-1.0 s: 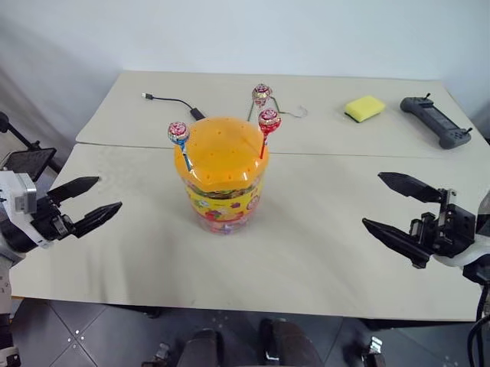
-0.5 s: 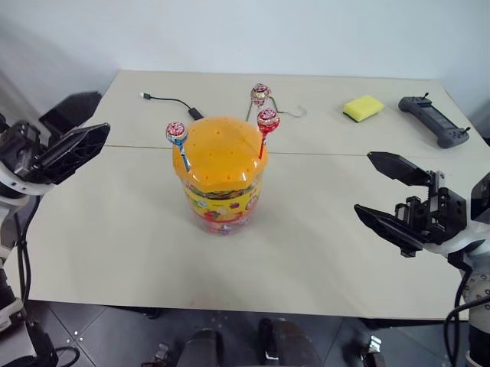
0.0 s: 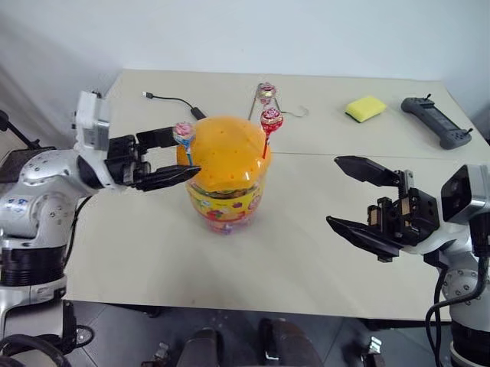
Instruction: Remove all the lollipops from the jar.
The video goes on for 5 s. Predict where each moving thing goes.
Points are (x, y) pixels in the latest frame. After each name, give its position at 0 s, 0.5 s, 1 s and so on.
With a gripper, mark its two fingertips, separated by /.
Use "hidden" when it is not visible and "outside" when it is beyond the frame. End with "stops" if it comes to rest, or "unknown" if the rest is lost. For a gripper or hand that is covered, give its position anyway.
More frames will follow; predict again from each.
lollipop with blue stick: (185, 141) (175, 109) (88, 189) (92, 235) (77, 240) (77, 238) (82, 236) hidden hidden hidden hidden
lollipop with red stick: (270, 128) (269, 129) (258, 130) (268, 129) (260, 130) (259, 129) (302, 86) (407, 216) (411, 237) hidden hidden
lollipop with white stick: (265, 102) (263, 102) (252, 102) (261, 103) (253, 103) (253, 102) (259, 102) (249, 102) (246, 103) (256, 102) (305, 126)
left gripper: (186, 132)/(201, 168) (191, 122)/(197, 126) (98, 196)/(100, 197) (104, 242)/(109, 245) (103, 165)/(111, 188) (128, 157)/(136, 186) (142, 158)/(145, 194) (171, 211)/(168, 260) (160, 185)/(162, 229) (129, 164)/(142, 189) (146, 176)/(153, 208)
right gripper: (334, 159)/(326, 218) (333, 163)/(326, 222) (287, 216)/(301, 271) (298, 203)/(303, 251) (277, 148)/(271, 190) (243, 141)/(236, 169) (286, 93)/(283, 96) (403, 219)/(401, 222) (387, 169)/(373, 194) (258, 95)/(240, 122) (288, 130)/(277, 147)

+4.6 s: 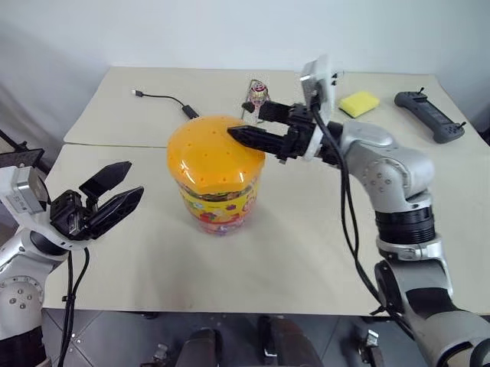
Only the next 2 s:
lollipop with white stick: (258, 102) (317, 132) (376, 162) (403, 206) (393, 219)
left gripper: (131, 163)/(144, 188) (150, 179)/(155, 214) (169, 195)/(167, 239) (167, 195)/(168, 237) (145, 177)/(158, 208)
right gripper: (242, 106)/(227, 130) (300, 136)/(290, 151) (357, 166)/(353, 173) (381, 196)/(376, 207) (357, 172)/(343, 206)

